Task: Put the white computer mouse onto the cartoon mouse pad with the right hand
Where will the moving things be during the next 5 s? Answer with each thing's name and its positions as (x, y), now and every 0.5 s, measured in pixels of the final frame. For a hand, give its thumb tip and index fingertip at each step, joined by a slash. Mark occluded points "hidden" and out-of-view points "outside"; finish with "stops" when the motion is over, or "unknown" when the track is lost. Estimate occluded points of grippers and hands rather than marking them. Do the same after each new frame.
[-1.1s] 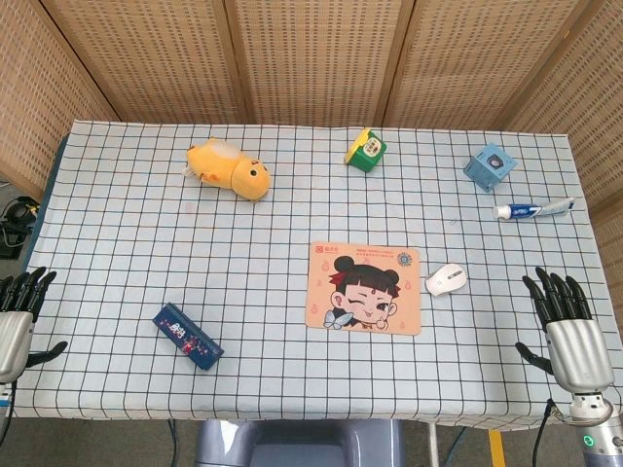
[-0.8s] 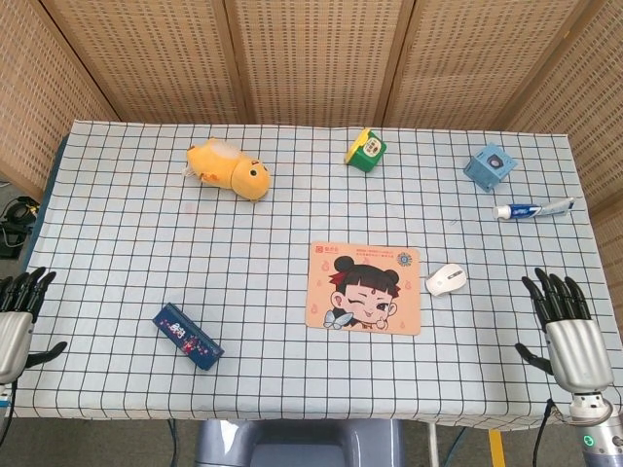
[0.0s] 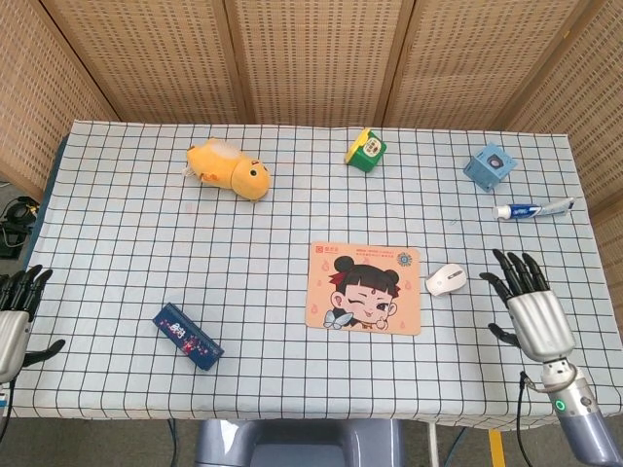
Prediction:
white computer mouse: (447, 279) (447, 279) (447, 279) (447, 279) (447, 279) (440, 275) (395, 271) (369, 275) (363, 282) stops
left robot hand: (64, 341)/(52, 270) (66, 341)/(55, 270) (68, 341)/(57, 271) (70, 341)/(61, 271) (71, 341)/(62, 271) (72, 341)/(62, 270) (71, 339)/(60, 270) (76, 339)/(67, 270) (74, 338)/(63, 270) (72, 338)/(61, 269) (69, 338)/(57, 269)
right robot hand: (490, 325)/(481, 275) (465, 296)/(453, 254) (453, 301)/(440, 261) (450, 300)/(436, 260) (445, 298)/(433, 263) (436, 291)/(427, 260) (396, 288)/(380, 257) (364, 290)/(349, 268) (348, 299)/(334, 284) (346, 300)/(333, 282) (365, 300)/(346, 272)

